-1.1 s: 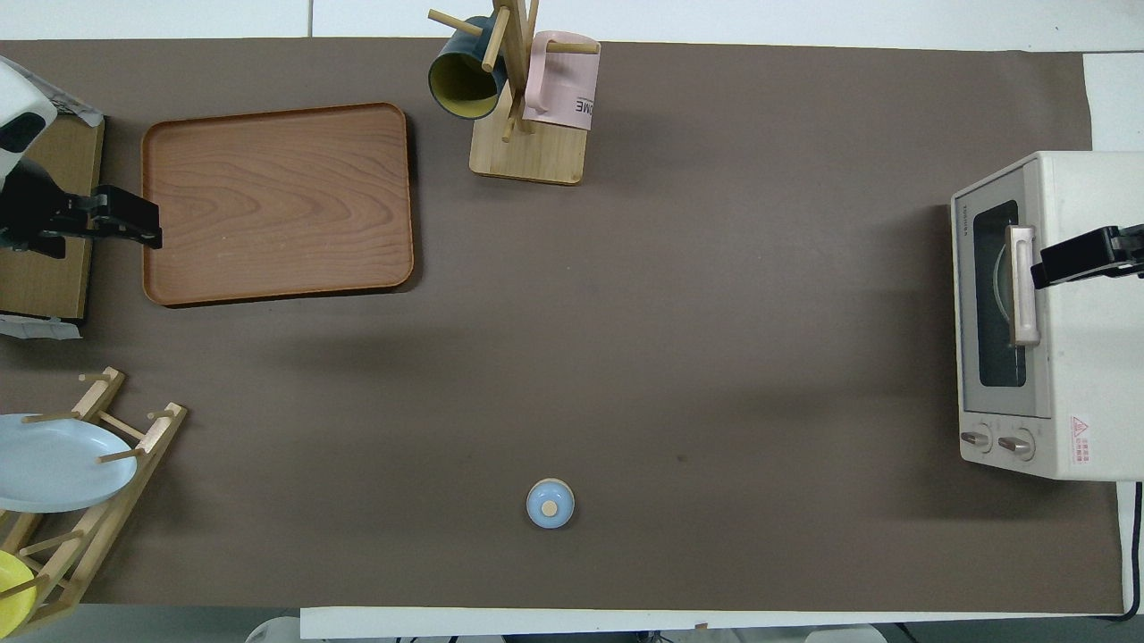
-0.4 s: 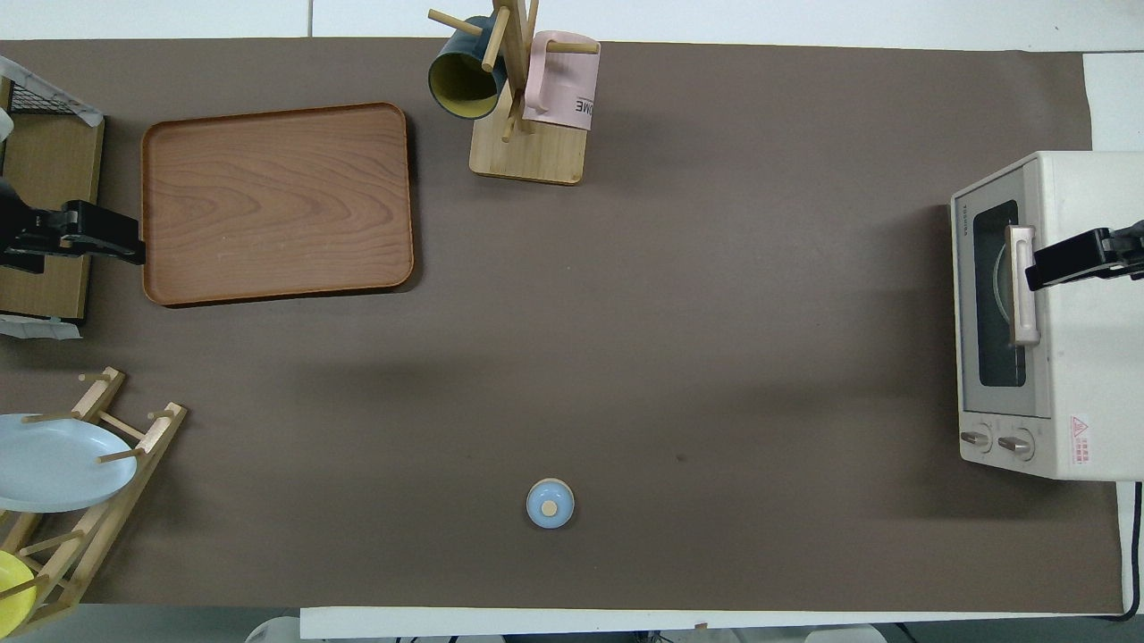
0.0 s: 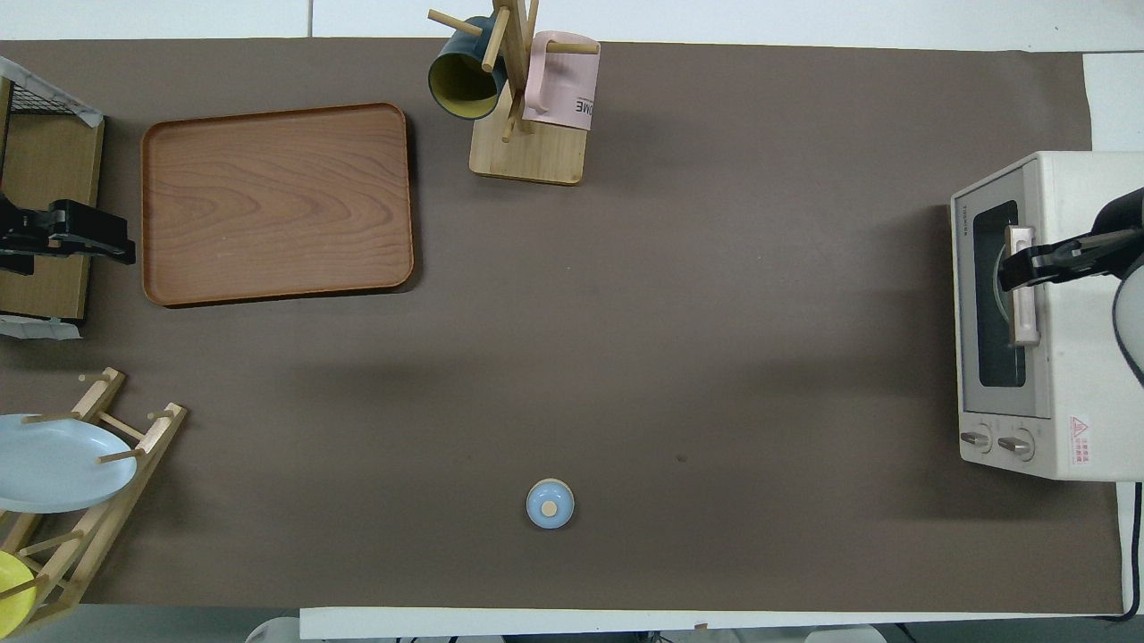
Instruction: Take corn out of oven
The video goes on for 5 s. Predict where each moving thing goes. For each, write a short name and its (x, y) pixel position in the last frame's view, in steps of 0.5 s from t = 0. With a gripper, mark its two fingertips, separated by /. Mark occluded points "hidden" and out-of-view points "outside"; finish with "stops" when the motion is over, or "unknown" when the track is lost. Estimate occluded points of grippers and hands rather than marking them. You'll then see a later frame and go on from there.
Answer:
toaster oven door: (1001, 289) (1001, 289) (955, 296) (903, 304) stops
light green plate: hidden hidden hidden hidden hidden hidden hidden hidden (617, 315) (552, 329) (552, 329)
yellow corn cob: hidden hidden hidden hidden hidden hidden hidden hidden (660, 296) (566, 339) (552, 332)
robot's left gripper: (121, 251)/(25, 262) (121, 251)/(24, 262) (121, 251)/(24, 262) (121, 251)/(24, 262) (121, 251)/(24, 262) (121, 251)/(24, 262) (121, 251)/(24, 262) (121, 251)/(24, 262) (110, 252)/(14, 265) (100, 258)/(5, 273) (217, 274)/(137, 302)
robot's right gripper: (1065, 270)/(1018, 279) (1037, 289)/(1036, 289) (913, 272)/(912, 273) (904, 264)/(870, 268) (952, 280)/(906, 284) (941, 290)/(906, 295) (931, 294)/(929, 294) (819, 282)/(817, 283) (571, 323)/(569, 323) (498, 330)/(486, 331) (593, 253)/(560, 252)

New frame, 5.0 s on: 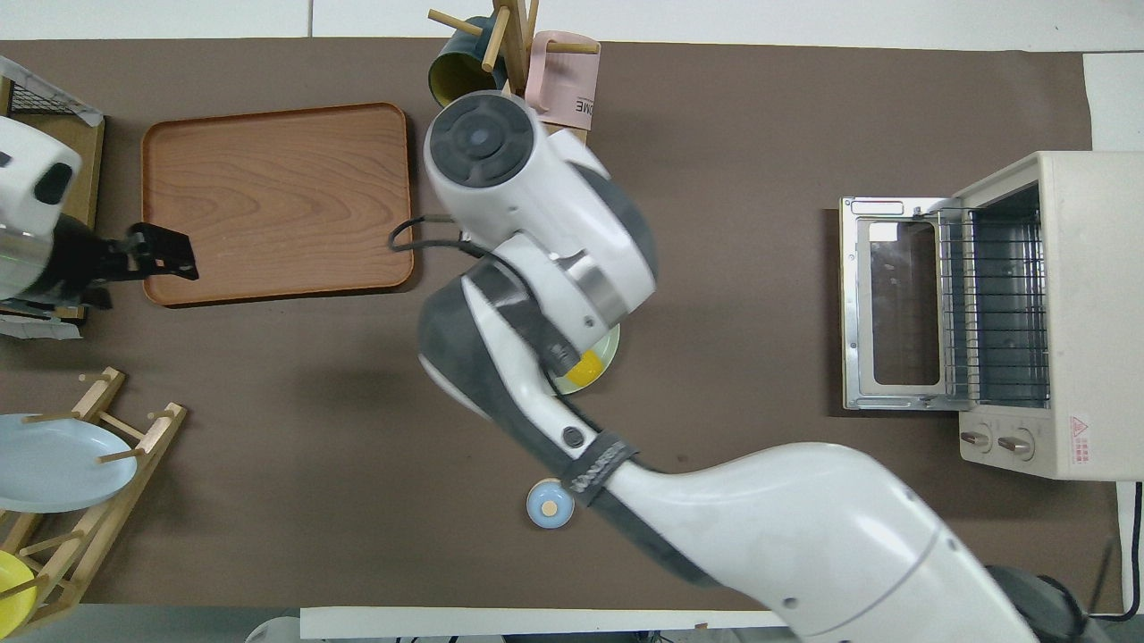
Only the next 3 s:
toaster oven door: (903, 304) (903, 304) (903, 304) (905, 303) (929, 298) (995, 289) (1001, 289)
yellow corn cob: (552, 332) (552, 332) (552, 332) (525, 318) (360, 237) (251, 195) (270, 204)
robot's left gripper: (194, 270)/(113, 298) (498, 293)/(437, 327) (581, 295)/(529, 329) (558, 304)/(525, 321) (362, 213)/(322, 220) (271, 184)/(226, 185) (223, 188)/(145, 194)
robot's right gripper: (573, 262)/(539, 260) (740, 262)/(738, 262) (830, 284)/(829, 284) (845, 282)/(844, 282) (902, 262)/(901, 263) (1019, 273)/(1008, 276) (1125, 277)/(1036, 294)

